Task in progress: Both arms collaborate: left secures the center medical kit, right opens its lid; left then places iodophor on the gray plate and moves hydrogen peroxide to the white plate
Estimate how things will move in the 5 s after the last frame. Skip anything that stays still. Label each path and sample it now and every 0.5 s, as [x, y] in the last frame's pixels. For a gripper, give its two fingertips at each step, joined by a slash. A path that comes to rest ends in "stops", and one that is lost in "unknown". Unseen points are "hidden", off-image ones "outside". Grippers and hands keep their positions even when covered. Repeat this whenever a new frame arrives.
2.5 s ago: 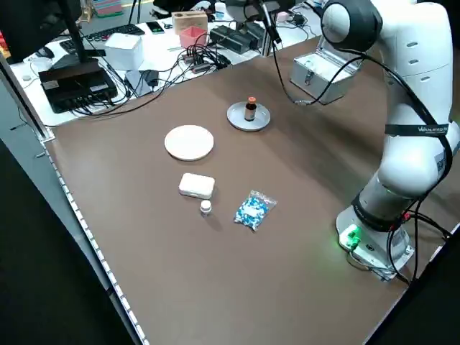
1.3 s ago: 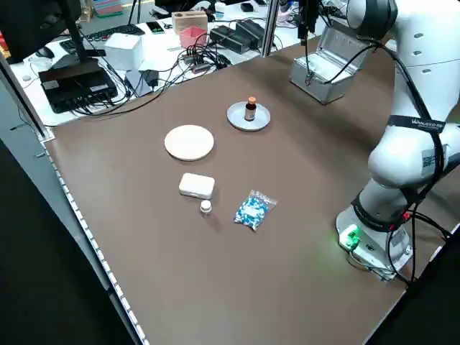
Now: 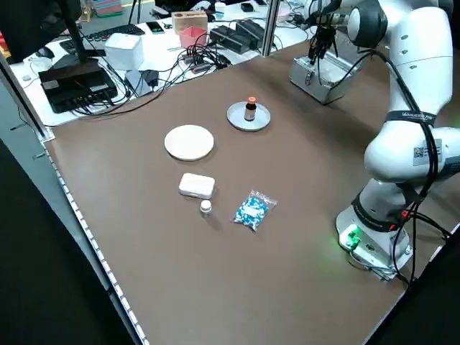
white bottle with teal label: hidden hidden hidden hidden hidden hidden hidden hidden hidden [297, 40] [278, 36]
black robot gripper: [311, 65]/[318, 60] [312, 69]/[320, 64] [313, 72]/[320, 67] [313, 72]/[320, 68] [314, 72]/[319, 70] [314, 73]/[318, 70] [314, 72]/[318, 68] [313, 70]/[318, 67] [310, 59]/[314, 54] [305, 44]/[308, 38] [285, 38]/[288, 32]

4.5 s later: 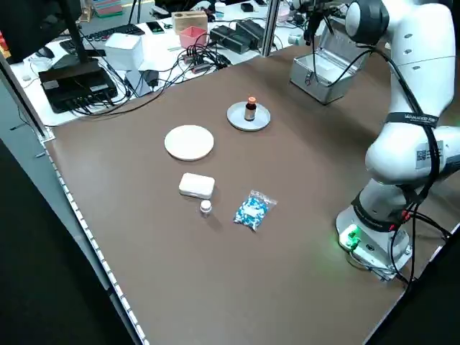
white bottle with teal label: [298, 40] [279, 36] [259, 32] [240, 42] hidden hidden hidden hidden hidden hidden hidden
black robot gripper: [306, 45]/[309, 38] [286, 38]/[290, 32] [267, 32]/[270, 27] [246, 44]/[249, 37] [226, 59]/[229, 51] [206, 75]/[210, 68] [186, 92]/[190, 84] [188, 108]/[190, 100] [189, 123]/[190, 115] [190, 133]/[190, 124] [190, 135]/[190, 123]

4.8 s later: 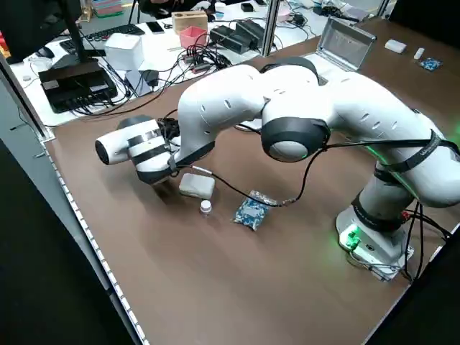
black robot gripper: [190, 137]/[190, 127] [189, 131]/[190, 118] [198, 107]/[201, 93] [211, 80]/[215, 67] [224, 59]/[230, 47] [230, 54]/[239, 44] [236, 49]/[248, 41] [241, 43]/[256, 36] [245, 34]/[263, 28] [250, 26]/[271, 21] [252, 22]/[274, 18]

